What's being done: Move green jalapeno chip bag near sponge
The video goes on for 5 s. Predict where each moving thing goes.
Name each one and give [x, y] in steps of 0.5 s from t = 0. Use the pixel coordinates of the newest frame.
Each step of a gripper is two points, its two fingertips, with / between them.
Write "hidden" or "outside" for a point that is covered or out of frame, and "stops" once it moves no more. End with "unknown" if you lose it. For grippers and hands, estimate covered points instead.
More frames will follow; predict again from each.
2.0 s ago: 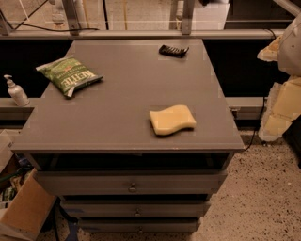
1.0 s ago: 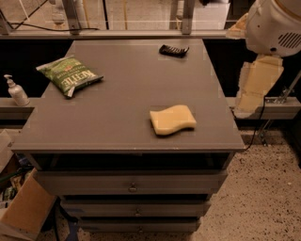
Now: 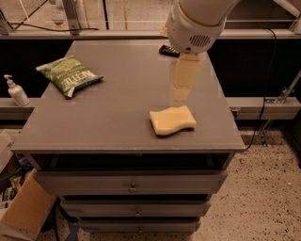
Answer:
robot gripper: [177, 104]/[162, 32] [166, 104]/[152, 33] [154, 103]/[142, 33] [131, 97]/[124, 33] [110, 96]/[108, 38] [94, 98]/[96, 43] [84, 98]/[88, 48] [83, 96]/[88, 50] [81, 95]/[86, 53] [79, 92]/[83, 62] [82, 87]/[83, 72]

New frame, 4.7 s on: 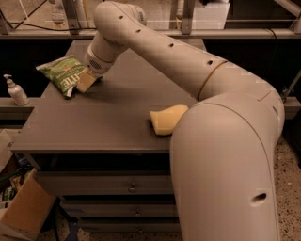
green jalapeno chip bag: [69, 75] [70, 74] [79, 72] [93, 69] [106, 67] [123, 72] [141, 76] [155, 81] [167, 86] [177, 89] [181, 91]
robot gripper: [79, 90]/[82, 67] [83, 86]/[84, 75] [92, 79]/[93, 72] [105, 71]/[105, 64] [117, 62]/[117, 56] [135, 67]/[135, 61] [153, 72]/[153, 65] [169, 81]/[168, 75] [183, 89]/[182, 82] [196, 95]/[195, 89] [199, 100]/[198, 93]

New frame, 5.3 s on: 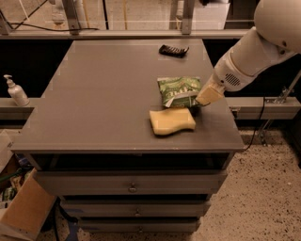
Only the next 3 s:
robot gripper: [198, 102]/[198, 95] [196, 107]/[197, 92] [194, 116]/[200, 81] [197, 123]/[208, 74] [208, 126]/[222, 73] [226, 125]/[242, 68] [244, 123]/[262, 64]

